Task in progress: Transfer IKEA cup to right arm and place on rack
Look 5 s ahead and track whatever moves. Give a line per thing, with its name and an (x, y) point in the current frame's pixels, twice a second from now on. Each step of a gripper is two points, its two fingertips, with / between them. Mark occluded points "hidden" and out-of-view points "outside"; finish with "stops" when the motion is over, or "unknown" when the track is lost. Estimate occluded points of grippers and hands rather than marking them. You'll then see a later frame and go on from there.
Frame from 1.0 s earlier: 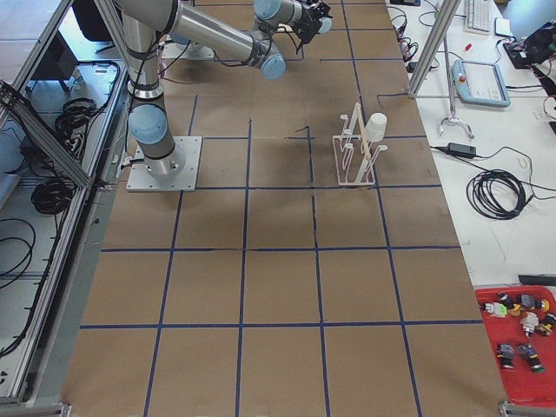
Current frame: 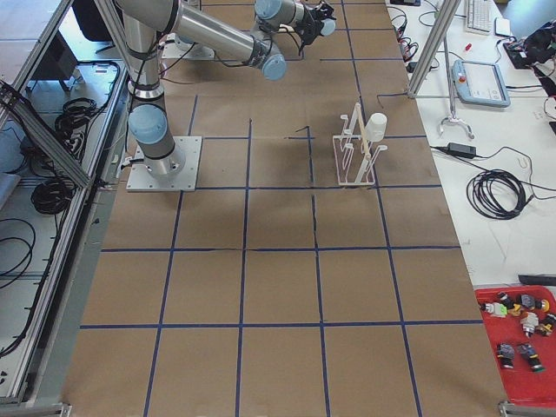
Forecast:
light blue cup: (326, 28) (340, 41) (355, 55) (371, 75) (387, 96) (400, 118) (396, 130) (392, 140) (386, 148) (381, 156) (380, 156)
robot's left gripper: outside/(310, 1) outside outside/(349, 2) outside outside outside stops
robot's right gripper: (335, 21)/(325, 35) (348, 31)/(338, 47) (364, 47)/(359, 65) (378, 62)/(376, 81) (396, 86)/(398, 102) (408, 109)/(412, 123) (403, 121)/(407, 136) (399, 130)/(402, 145) (393, 134)/(396, 149) (392, 130)/(396, 150) (394, 115)/(399, 135)

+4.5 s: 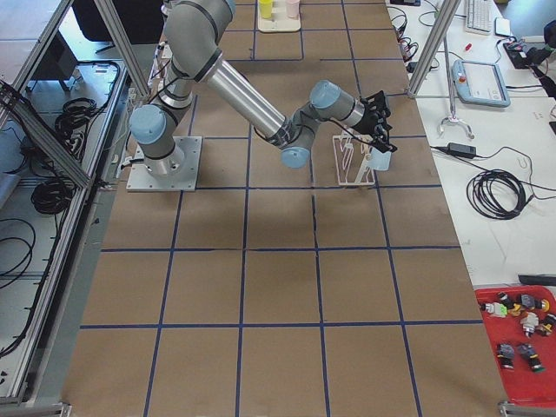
robot's right gripper: (392, 130)/(396, 150) (393, 113)/(399, 133) (376, 95)/(382, 115) (341, 74)/(346, 93) (309, 63)/(310, 83) (297, 61)/(297, 79) (297, 53)/(298, 69) stops

